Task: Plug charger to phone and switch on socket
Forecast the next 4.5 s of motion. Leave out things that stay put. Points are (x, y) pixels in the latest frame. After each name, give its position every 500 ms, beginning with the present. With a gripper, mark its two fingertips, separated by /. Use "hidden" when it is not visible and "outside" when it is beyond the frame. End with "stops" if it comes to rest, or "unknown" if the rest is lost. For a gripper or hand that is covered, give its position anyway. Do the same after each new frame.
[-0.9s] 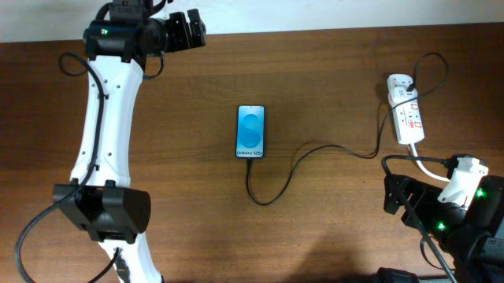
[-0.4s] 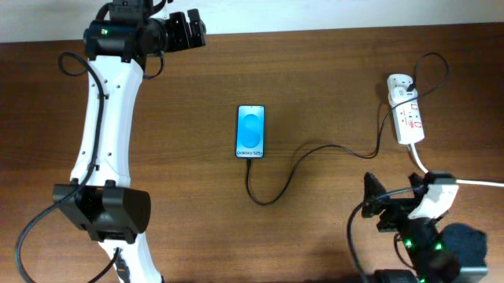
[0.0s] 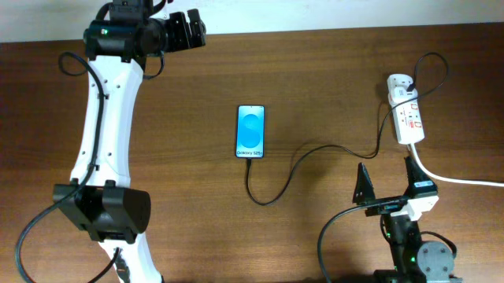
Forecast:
robot's left gripper: (166, 39)/(204, 30) (166, 39)/(204, 30) (166, 39)/(204, 30) (152, 61)/(192, 52) (130, 149)/(179, 157) (127, 176)/(171, 176) (131, 181)/(172, 179) stops
robot's right gripper: (362, 163)/(406, 157) (355, 170)/(396, 167) stops

